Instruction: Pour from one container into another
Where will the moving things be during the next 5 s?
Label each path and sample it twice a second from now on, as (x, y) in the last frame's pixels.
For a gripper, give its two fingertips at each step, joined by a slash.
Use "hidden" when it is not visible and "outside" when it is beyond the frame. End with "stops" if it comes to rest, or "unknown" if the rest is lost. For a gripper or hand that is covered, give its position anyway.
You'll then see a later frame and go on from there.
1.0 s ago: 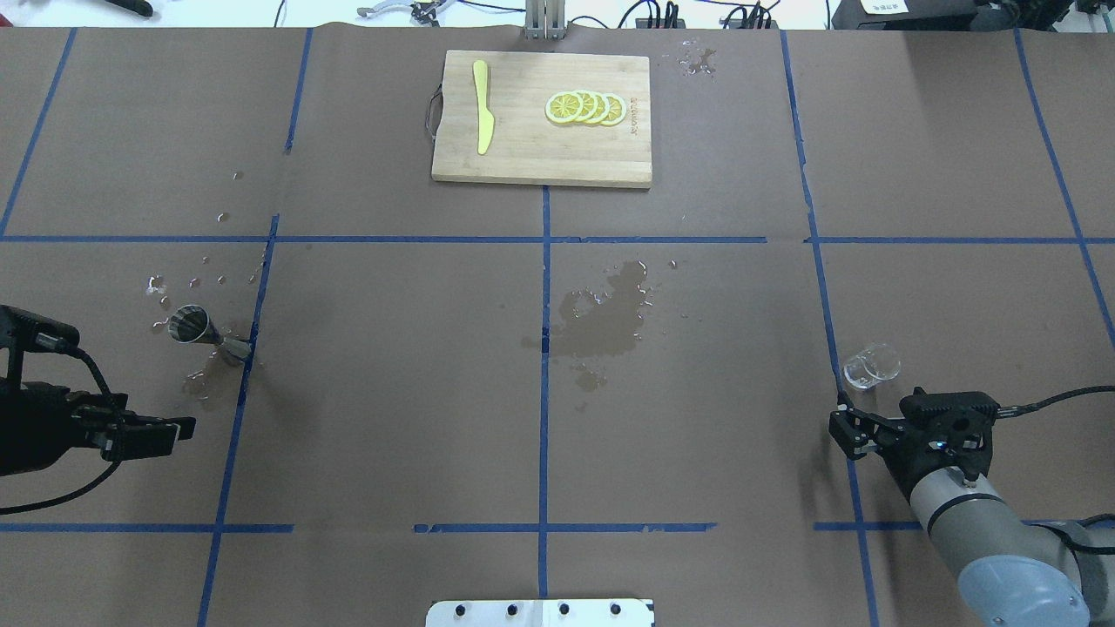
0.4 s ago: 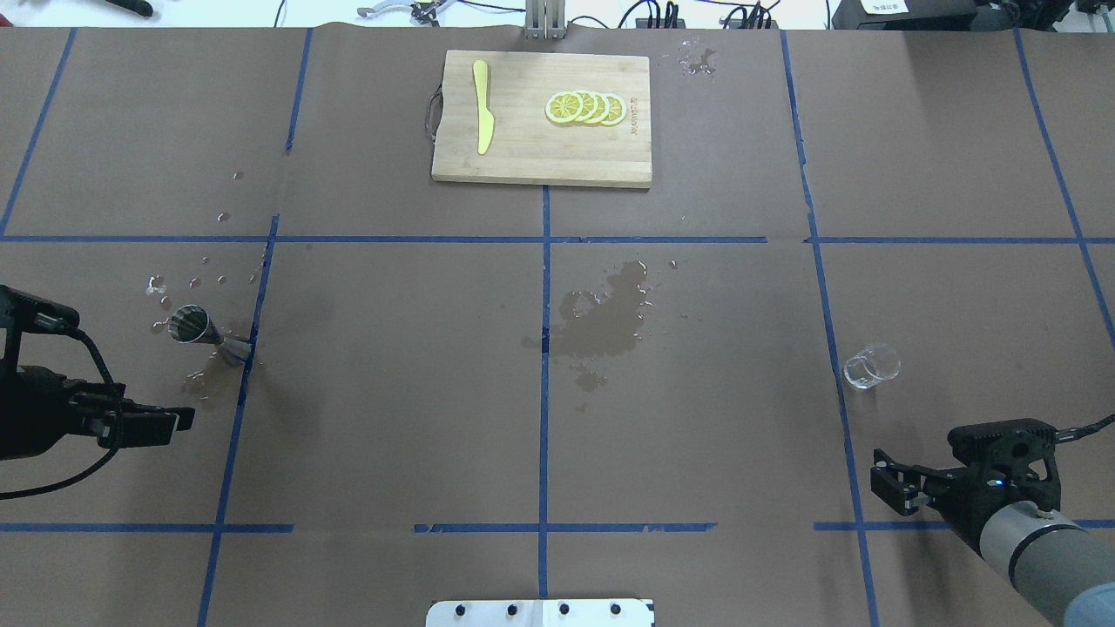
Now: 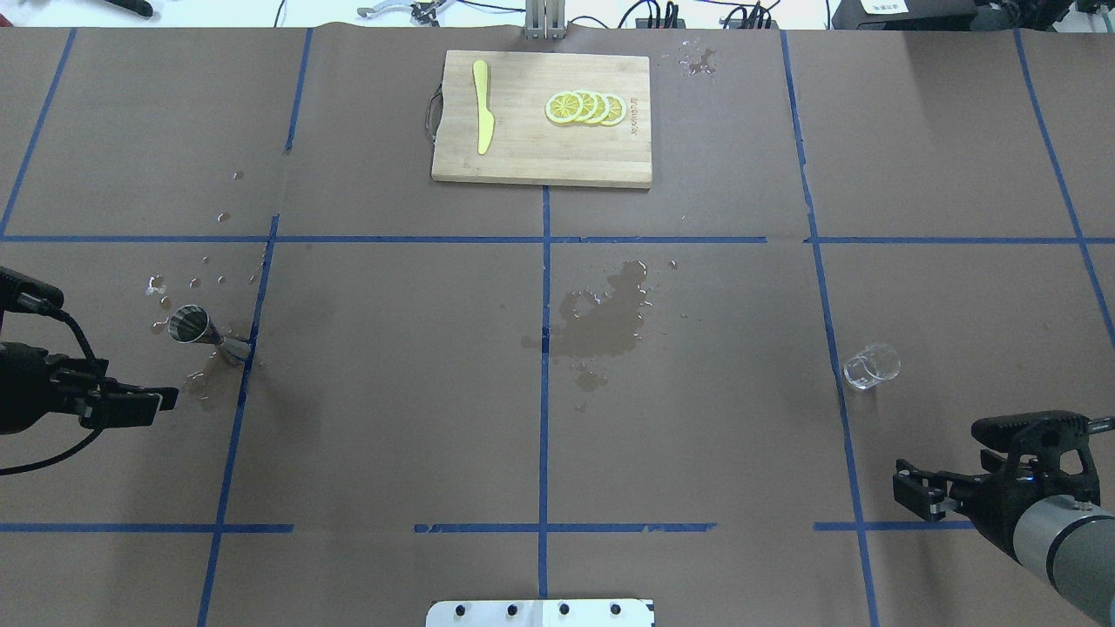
robot's left gripper: (111, 369)/(175, 396) (103, 295)/(172, 328) (81, 224)/(155, 264) (42, 177)/(112, 221) outside/(14, 178) outside outside outside outside outside outside
robot's right gripper: (900, 464)/(978, 455) (926, 428)/(1007, 417) (966, 400)/(1045, 380) (1032, 359)/(1106, 333) (1110, 322)/outside outside outside outside outside outside outside

